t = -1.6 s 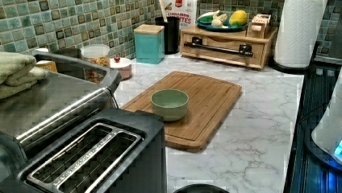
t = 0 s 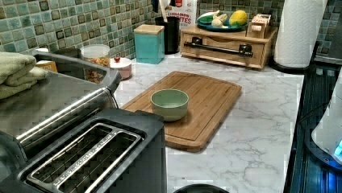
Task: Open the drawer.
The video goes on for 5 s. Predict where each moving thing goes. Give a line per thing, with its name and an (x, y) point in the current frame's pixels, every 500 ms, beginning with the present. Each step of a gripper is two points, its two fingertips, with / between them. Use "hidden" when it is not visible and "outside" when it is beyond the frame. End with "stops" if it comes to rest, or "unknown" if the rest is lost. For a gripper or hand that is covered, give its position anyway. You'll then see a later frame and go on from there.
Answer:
robot gripper: (156, 12)/(172, 6) (173, 19)/(185, 13) (189, 26)/(198, 21) (197, 34)/(204, 28) (198, 41)/(205, 35) (199, 48)/(206, 42) (201, 53)/(210, 46) (202, 58)/(213, 51) (203, 63)/(216, 54) (202, 63)/(215, 54) (195, 64)/(209, 56)

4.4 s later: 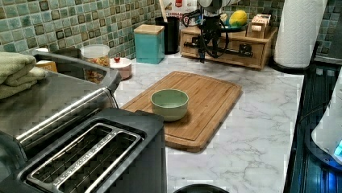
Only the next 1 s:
wooden drawer with black handle: (225, 47) (224, 48) (219, 52)
robot gripper: (202, 63)/(215, 54) (198, 63)/(212, 55) (182, 69)/(199, 61)

